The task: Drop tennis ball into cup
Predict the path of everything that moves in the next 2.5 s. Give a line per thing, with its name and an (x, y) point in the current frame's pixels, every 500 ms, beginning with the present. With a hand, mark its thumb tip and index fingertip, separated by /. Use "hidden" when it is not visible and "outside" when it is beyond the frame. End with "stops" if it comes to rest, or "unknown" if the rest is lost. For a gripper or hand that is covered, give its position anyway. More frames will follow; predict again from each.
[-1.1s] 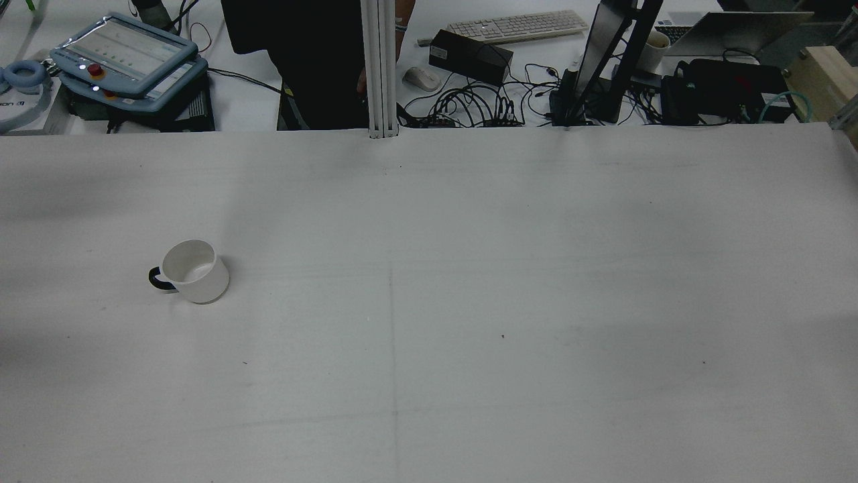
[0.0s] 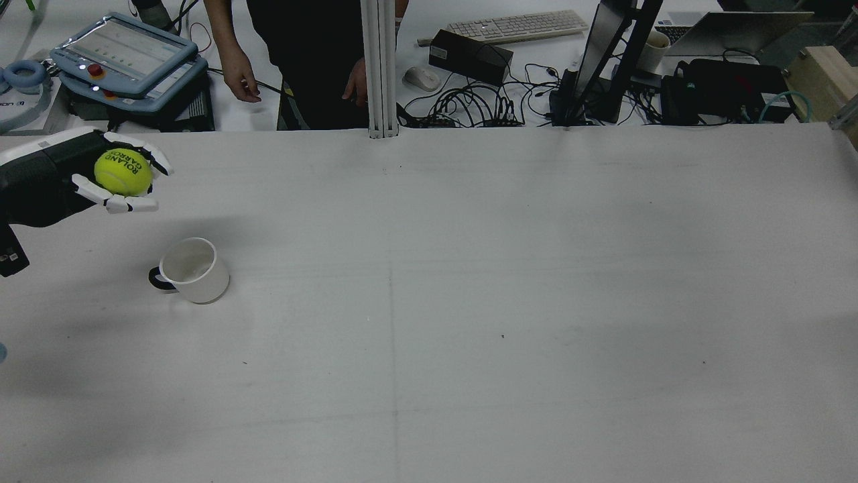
yellow tennis ball: (123, 173) (126, 179) (129, 184) (137, 205) (187, 264) (196, 268)
robot hand: (157, 205)/(170, 173) (160, 212)/(179, 175) (163, 219)/(188, 177) (158, 222)/(190, 147) (155, 213)/(179, 129) (149, 207)/(174, 123)

